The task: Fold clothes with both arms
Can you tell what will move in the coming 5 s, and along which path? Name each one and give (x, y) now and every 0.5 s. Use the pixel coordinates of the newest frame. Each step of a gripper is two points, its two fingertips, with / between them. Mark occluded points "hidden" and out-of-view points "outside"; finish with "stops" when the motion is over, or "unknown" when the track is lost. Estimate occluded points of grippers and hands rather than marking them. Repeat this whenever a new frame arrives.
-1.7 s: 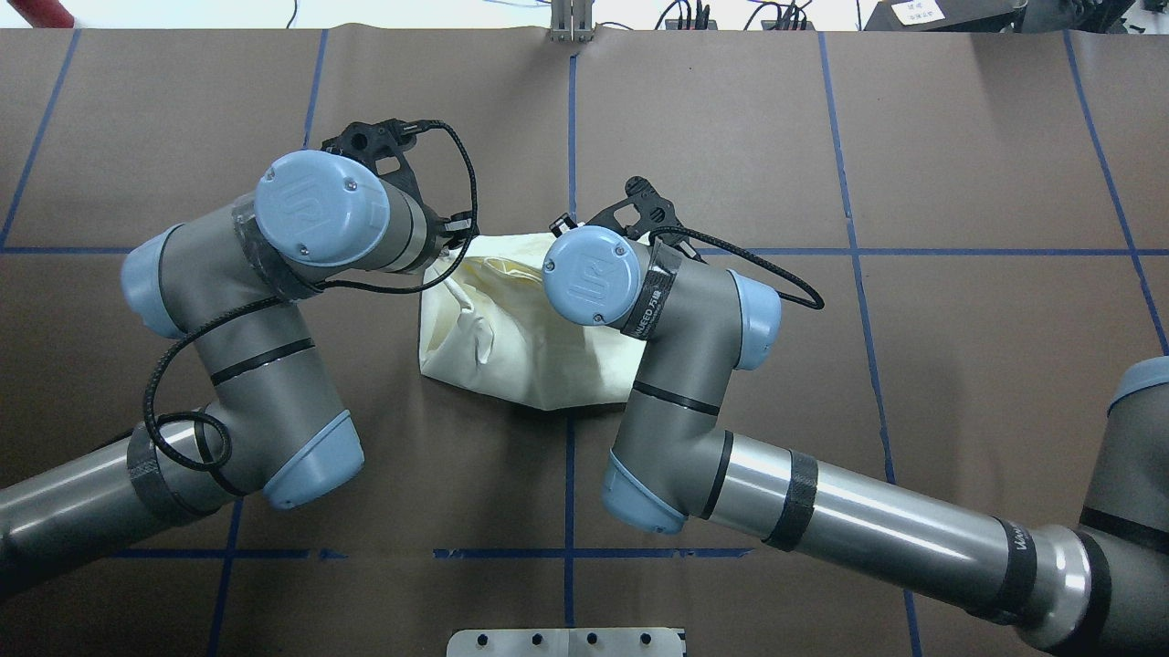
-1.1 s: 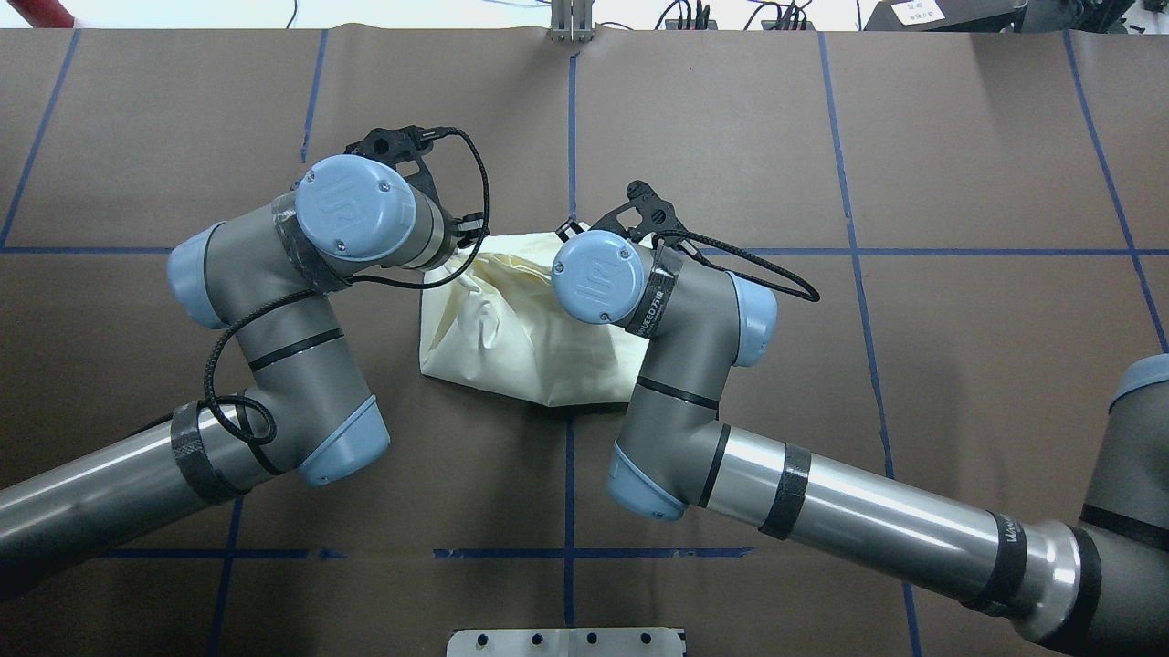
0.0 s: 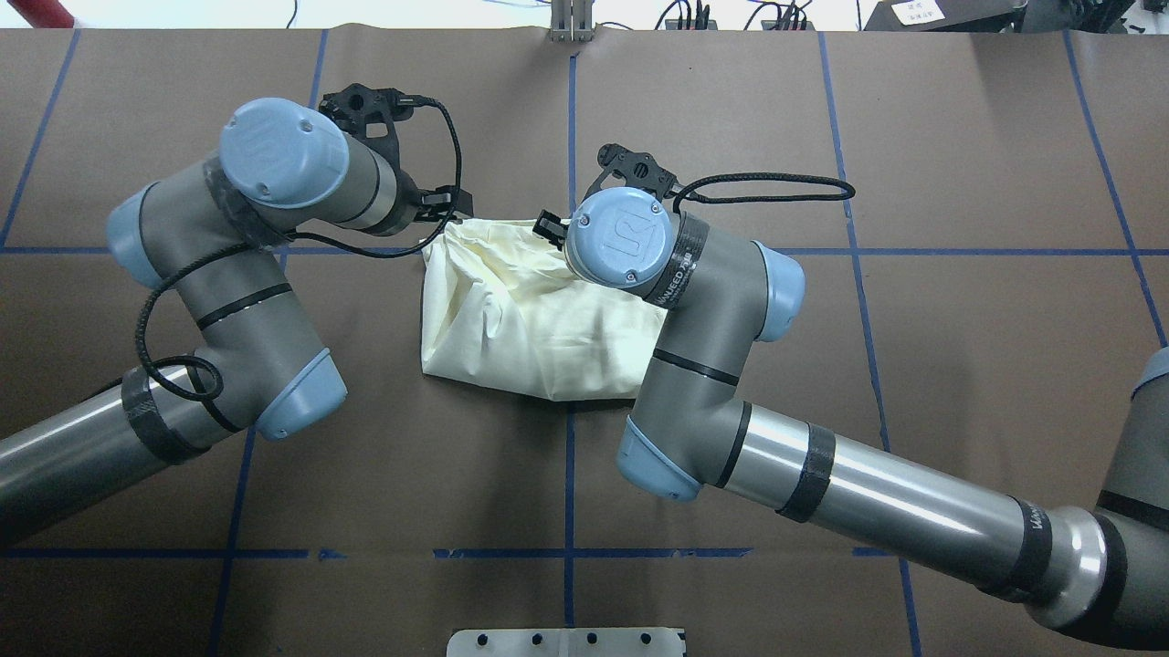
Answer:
robot's left gripper: (394, 222)/(456, 217) (376, 216)/(444, 214) (376, 215)/(444, 212) (376, 215)/(445, 212) (376, 214)/(445, 211) (376, 213)/(445, 210) (375, 214)/(443, 211) (379, 221)/(447, 217) (406, 259)/(471, 257) (437, 314)/(488, 311) (453, 324)/(488, 322)
robot's right gripper: (562, 242)/(611, 267) (565, 272)/(629, 287) (605, 235)/(666, 248) (593, 199)/(649, 224) (584, 229)/(619, 249) (589, 236)/(618, 252) (602, 227)/(603, 227) (610, 212)/(615, 215) (586, 191)/(629, 210) (579, 183)/(638, 209) (581, 181)/(640, 207)

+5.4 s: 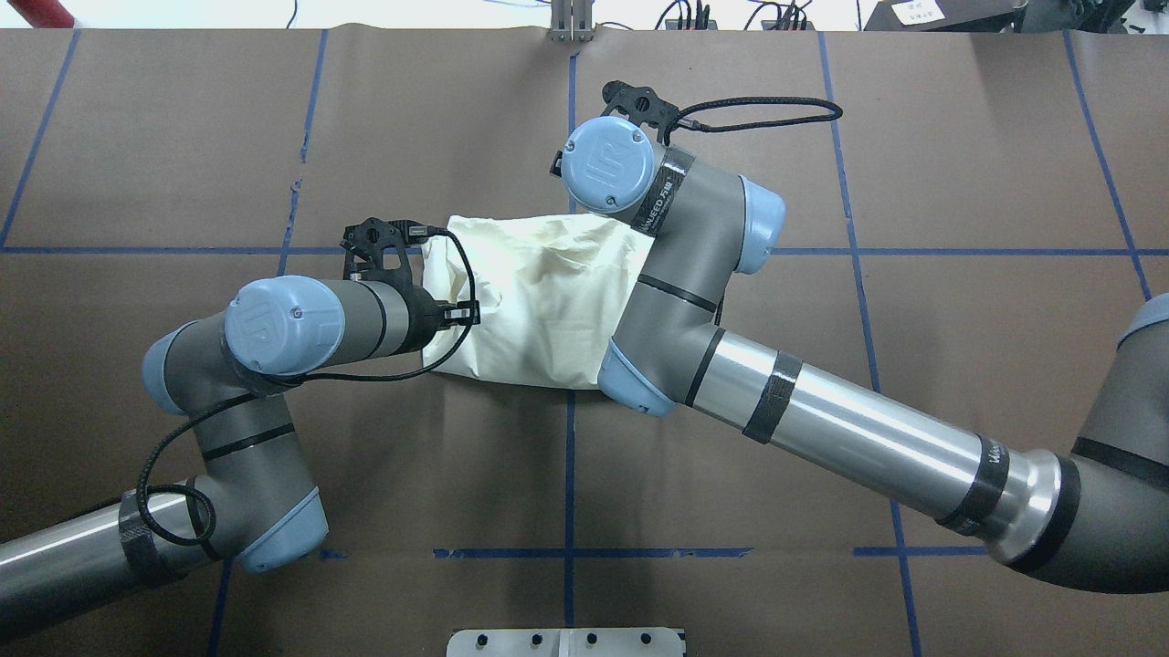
cream-white garment: (541, 301) (539, 302) (538, 303) (534, 306) (524, 319) stops
robot's left gripper: (463, 314)/(465, 313) (453, 313)/(454, 312) (440, 328)/(441, 328) (435, 349)/(436, 349) (428, 378)/(428, 378) (422, 404)/(455, 403) (437, 404)/(487, 393) (437, 400)/(488, 387) (427, 404)/(478, 391) (423, 402)/(475, 389) (407, 371)/(466, 360)
robot's right gripper: (580, 180)/(639, 207) (581, 181)/(640, 207) (583, 182)/(642, 208) (586, 183)/(645, 209) (586, 184)/(645, 210) (585, 183)/(644, 209) (588, 184)/(647, 211) (588, 184)/(647, 211) (589, 185)/(649, 212) (589, 187)/(649, 212) (606, 186)/(670, 205)

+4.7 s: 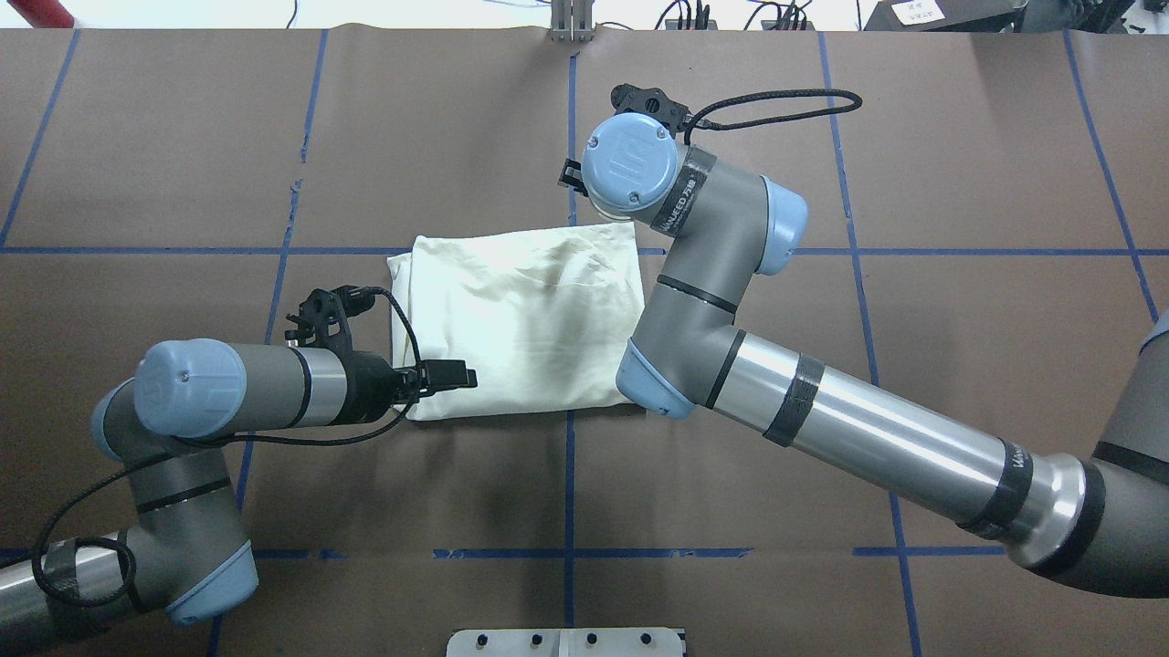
robot's left gripper: (421, 393)/(474, 379) (366, 334)/(433, 330) (153, 187)/(227, 213) outside outside outside outside outside outside outside outside
robot's right gripper: (588, 189)/(649, 212) (654, 175)/(722, 186) (857, 143)/(934, 132) (1124, 155)/outside outside outside stops

